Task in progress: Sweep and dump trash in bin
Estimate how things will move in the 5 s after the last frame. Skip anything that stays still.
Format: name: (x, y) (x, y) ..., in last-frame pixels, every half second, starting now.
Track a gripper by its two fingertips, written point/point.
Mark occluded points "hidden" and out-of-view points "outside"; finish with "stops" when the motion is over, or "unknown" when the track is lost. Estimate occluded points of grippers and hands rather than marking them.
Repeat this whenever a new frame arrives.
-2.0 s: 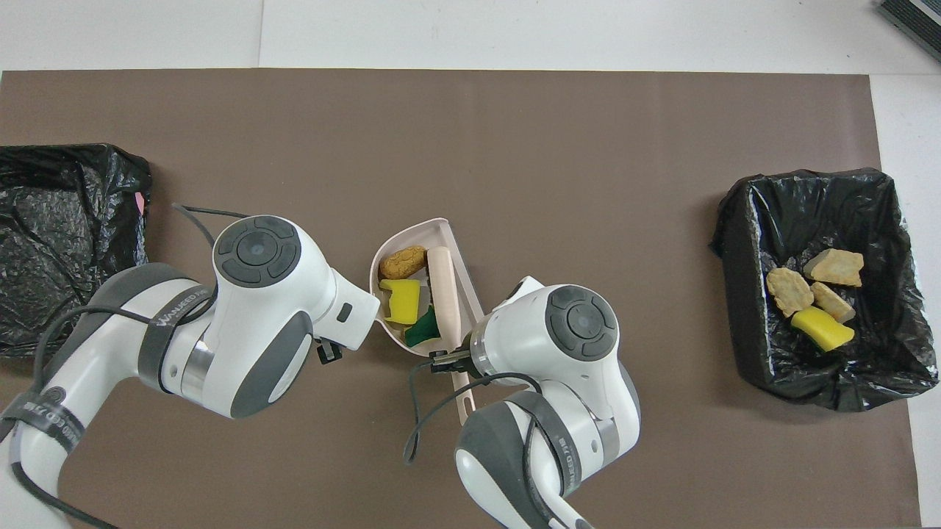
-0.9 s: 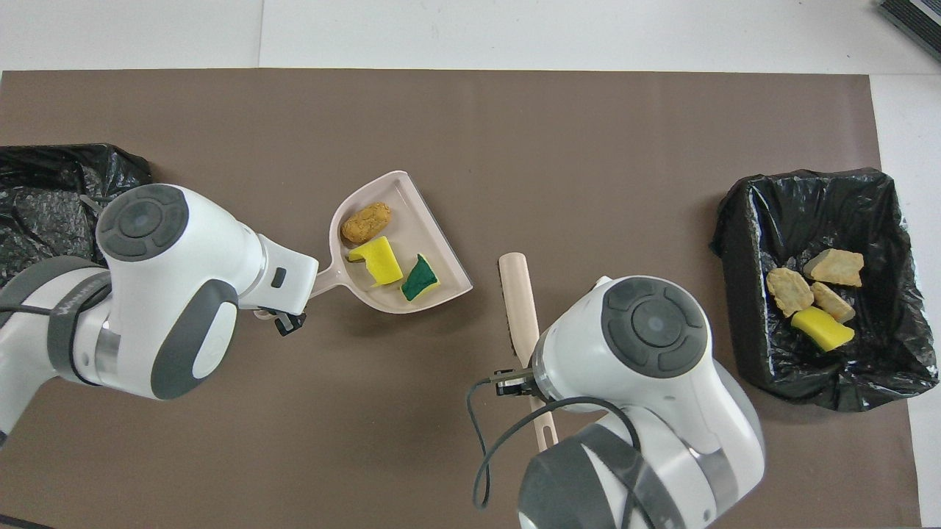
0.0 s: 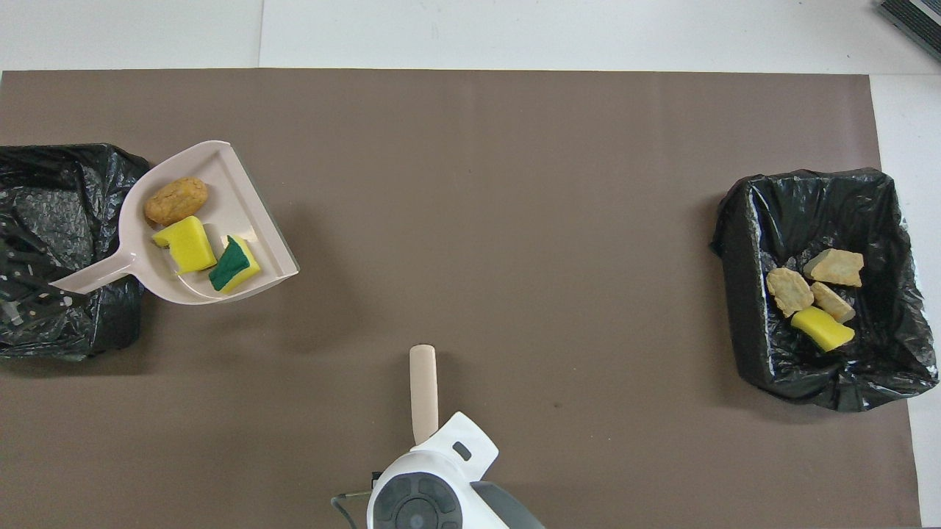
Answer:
beige dustpan: (193, 228) (55, 239) (16, 267) (6, 284) (3, 264) hidden hidden hidden hidden (7, 270) (38, 210)
brown nugget: (176, 200) (22, 213) hidden hidden (33, 229) (53, 249) (62, 250) stops
yellow sponge piece: (185, 244) (30, 263) hidden hidden hidden hidden hidden hidden (37, 314) (46, 317) (46, 317)
green and yellow sponge piece: (234, 264) (78, 285) (3, 295) hidden hidden hidden hidden hidden (9, 250) (10, 247) hidden
robot's left gripper: (80, 298)/(72, 278) outside outside outside outside outside outside outside outside outside outside
robot's right gripper: (436, 471)/(420, 472) (432, 473)/(404, 475) (486, 431)/(421, 436) (579, 354)/(508, 369) (705, 286)/(635, 306) (764, 269)/(694, 287) (889, 233)/(812, 236) outside/(865, 245) (920, 261)/(837, 258) stops

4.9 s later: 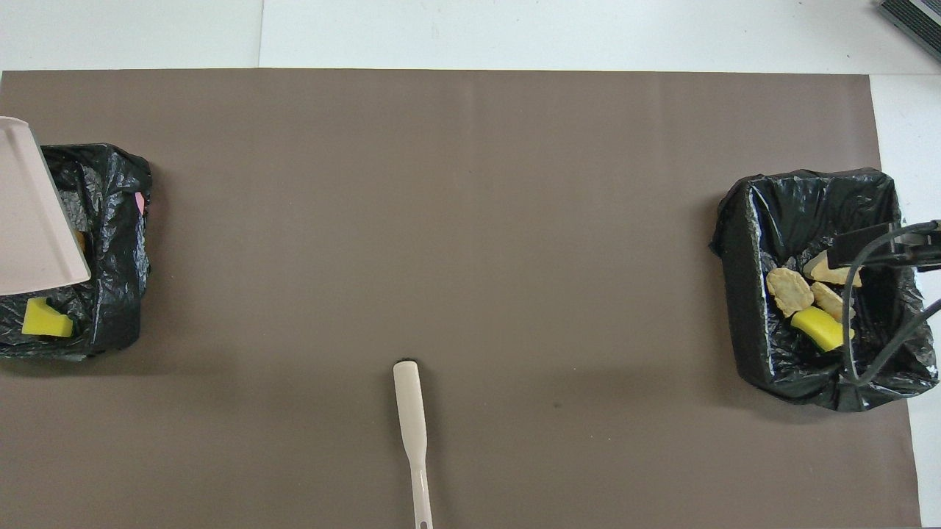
beige dustpan: (26, 215) (90, 185) (256, 188) (392, 193) (438, 213) (443, 232) stops
robot's left gripper: outside outside (227, 289)/(204, 278) (370, 283)/(349, 277) (426, 295)/(408, 290) (433, 310)/(414, 307) (436, 305)/(385, 300) (343, 273)/(280, 274) (203, 276)/(132, 275) (112, 271)/(27, 265) (94, 281)/(3, 273)

